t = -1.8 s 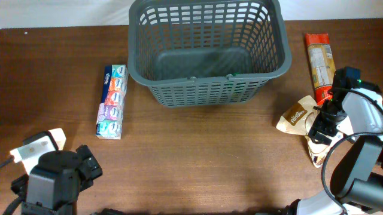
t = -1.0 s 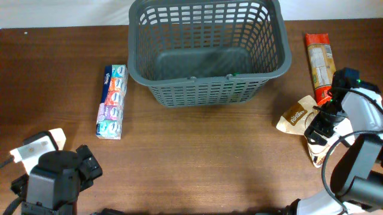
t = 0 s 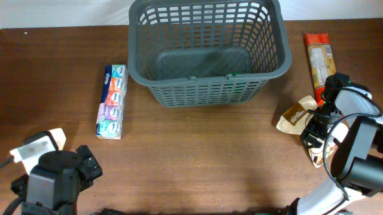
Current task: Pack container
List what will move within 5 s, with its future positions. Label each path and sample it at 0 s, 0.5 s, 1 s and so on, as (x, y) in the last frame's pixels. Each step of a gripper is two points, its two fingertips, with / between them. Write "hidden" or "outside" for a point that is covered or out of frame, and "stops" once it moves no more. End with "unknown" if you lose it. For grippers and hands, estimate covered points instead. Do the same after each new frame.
beige and brown snack pouch: (311, 128) (310, 129) (310, 129) (320, 105) (367, 51) (317, 33) (254, 34) (223, 38) (226, 52) (224, 66) (222, 78)
robot's right gripper: (318, 128)/(306, 147) (314, 138)/(310, 147) (310, 143)/(310, 143) (322, 115)/(322, 115) (371, 57)/(371, 57) outside (238, 19)/(238, 19) (213, 28)/(213, 28) (219, 38)/(220, 38) (220, 57)/(234, 52) (217, 58)/(237, 51)

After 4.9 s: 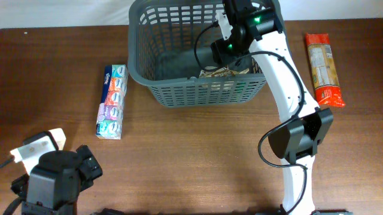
spaghetti packet with orange ends: (324, 70) (324, 70) (324, 70) (324, 70) (324, 70) (324, 70) (324, 70) (324, 70) (323, 70) (328, 66) (350, 25)
robot's right gripper: (217, 58)/(237, 51) (242, 15)/(278, 9) (343, 18)/outside (321, 50)/(353, 57) (331, 58)/(361, 62) (331, 62)/(360, 64) (320, 75)/(346, 77) (314, 77)/(339, 78) (313, 81)/(334, 83) (324, 80)/(326, 80) (341, 37)/(342, 37)

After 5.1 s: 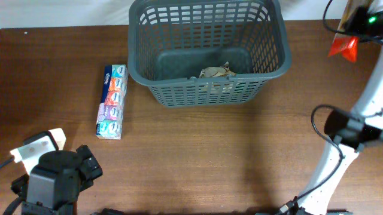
spaghetti packet with orange ends: (353, 19) (291, 18) (258, 17) (244, 16) (231, 18) (220, 26) (209, 37) (200, 57) (198, 62) stops
robot's right gripper: (345, 27)/(346, 27) (293, 3)/(295, 2) (244, 9)/(245, 8) (240, 17)/(241, 16) (237, 27)/(238, 27) (226, 44)/(227, 44) (218, 53)/(225, 49) (207, 58)/(229, 46) (247, 7)/outside (374, 13)/outside outside

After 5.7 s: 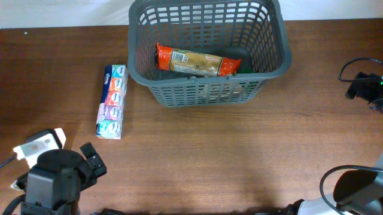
robot's left gripper: (47, 167)/(88, 147) (62, 152)/(103, 138) (66, 129)/(104, 121) (64, 110)/(90, 96) (72, 91)/(101, 87) (95, 90)/(121, 91) (101, 99)/(125, 100) (98, 101)/(124, 101) (99, 98)/(126, 100) (99, 96)/(126, 98) (103, 102)/(129, 103)

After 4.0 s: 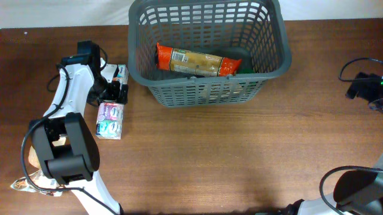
multicoloured tissue multipack: (112, 102) (112, 102) (112, 102) (112, 102) (113, 101) (119, 80) (128, 46) (138, 12) (170, 24) (203, 37) (201, 48)
robot's left gripper: (99, 98)/(126, 100) (99, 96)/(126, 98) (103, 102)/(129, 103) (103, 102)/(129, 103) (110, 104)/(124, 105) (112, 99)/(118, 99) (82, 26)/(90, 26) outside (202, 14)/(208, 20) (205, 31)/(213, 37) (196, 31)/(220, 50)

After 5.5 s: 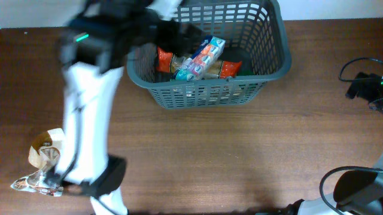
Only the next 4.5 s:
robot's left gripper: (164, 9)/(197, 30) (60, 50)/(108, 53) outside/(49, 104) (31, 159)/(73, 140) (26, 165)/(60, 142) (25, 165)/(47, 138) (12, 163)/(40, 140) (64, 151)/(91, 142) (90, 138)/(112, 122) (97, 173)/(95, 145)

